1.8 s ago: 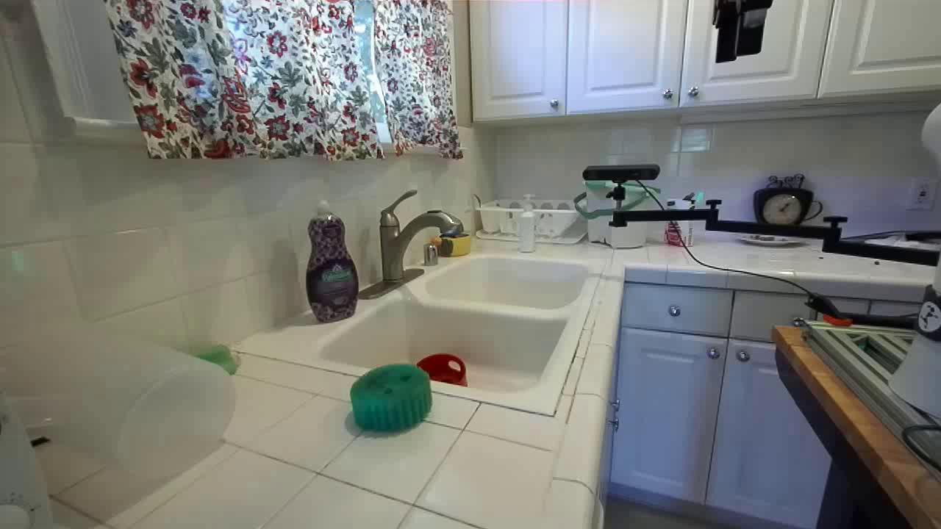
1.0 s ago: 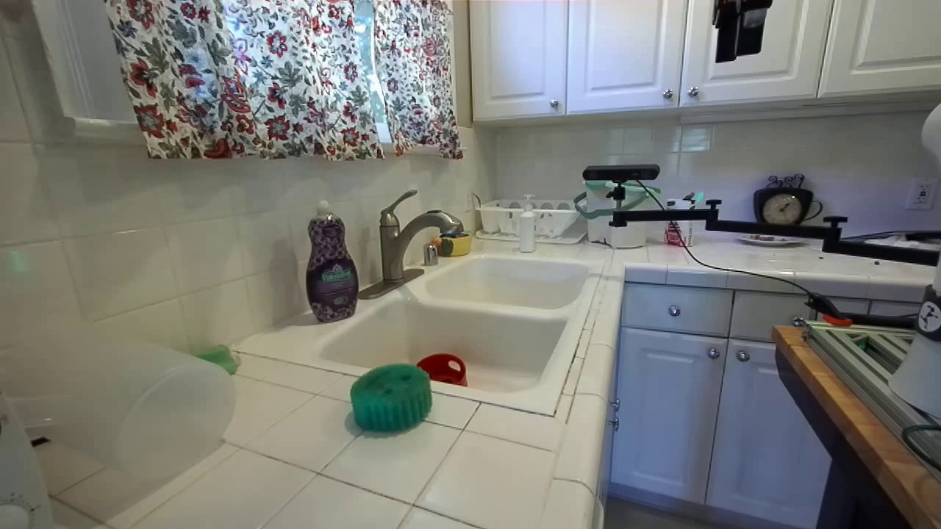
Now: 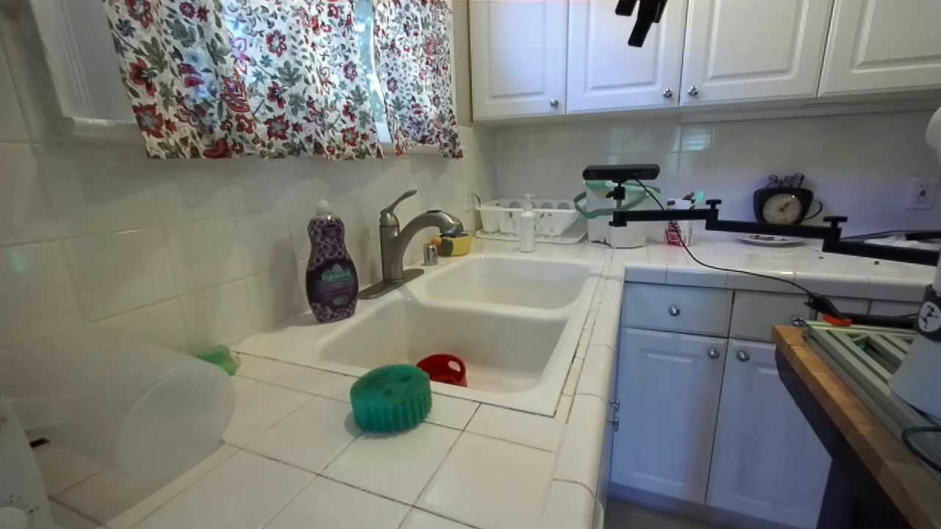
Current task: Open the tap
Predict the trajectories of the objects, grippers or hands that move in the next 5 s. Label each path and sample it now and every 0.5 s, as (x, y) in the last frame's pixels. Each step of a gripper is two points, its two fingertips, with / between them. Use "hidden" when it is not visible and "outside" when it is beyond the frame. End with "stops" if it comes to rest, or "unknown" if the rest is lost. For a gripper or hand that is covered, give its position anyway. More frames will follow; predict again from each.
gripper: (634, 47)/(623, 19) (616, 48)/(602, 19) (605, 49)/(585, 19) (569, 79)/(547, 49) (518, 84)/(492, 50) (517, 83)/(491, 49) (516, 88)/(490, 55) (500, 130)/(472, 106) (462, 151)/(432, 127) (442, 165)/(412, 143) (441, 173)/(412, 151)

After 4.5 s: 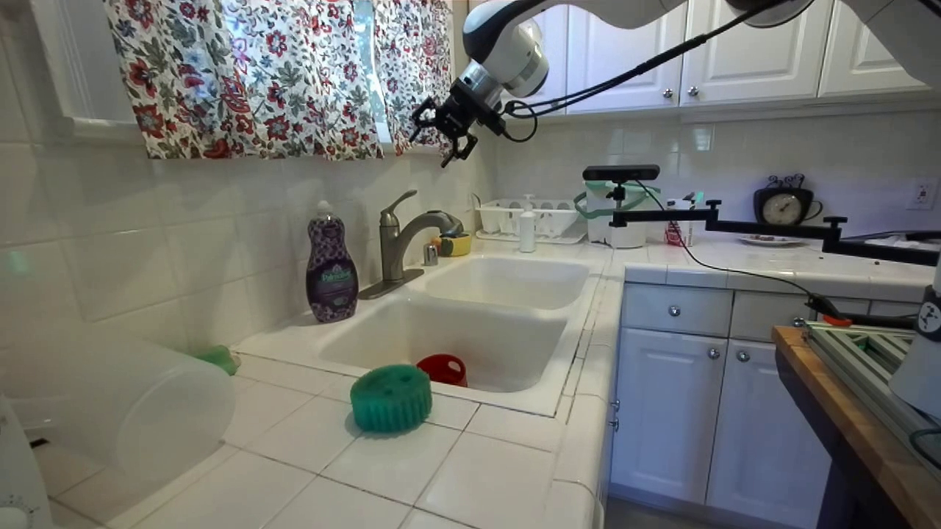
gripper: (442, 166)/(412, 144) (442, 173)/(412, 151) (440, 177)/(411, 154) (435, 192)/(407, 168) (423, 199)/(399, 172) (429, 202)/(406, 174) (422, 202)/(405, 182) (416, 193)/(412, 188) (412, 188)/(412, 187) (413, 171)/(407, 167) (428, 184)/(414, 173)

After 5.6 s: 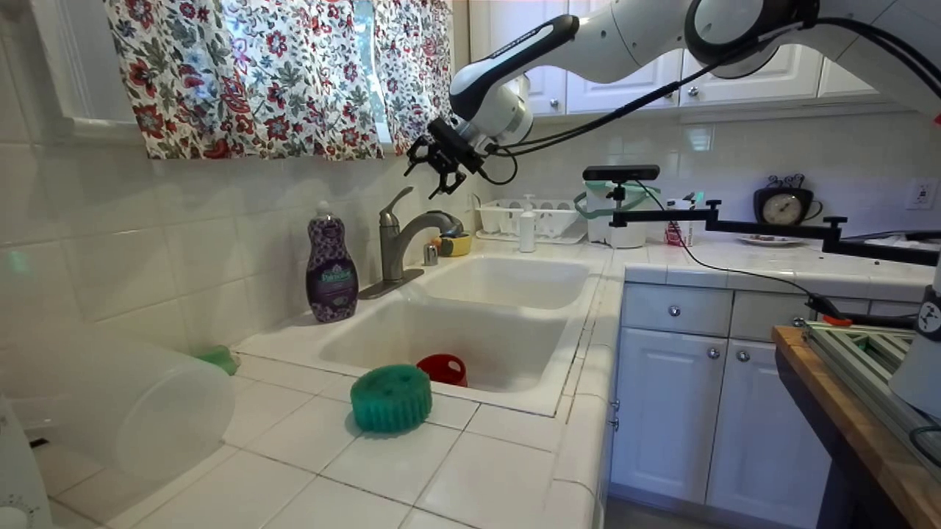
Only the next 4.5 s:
gripper: (430, 198)/(407, 177) (416, 201)/(400, 185) (417, 193)/(400, 177) (410, 187)/(407, 183) (408, 184)/(408, 184) (402, 145)/(402, 144) (411, 152)/(411, 152) (438, 155)/(437, 154) (472, 142)/(471, 142) (489, 143)/(477, 140)

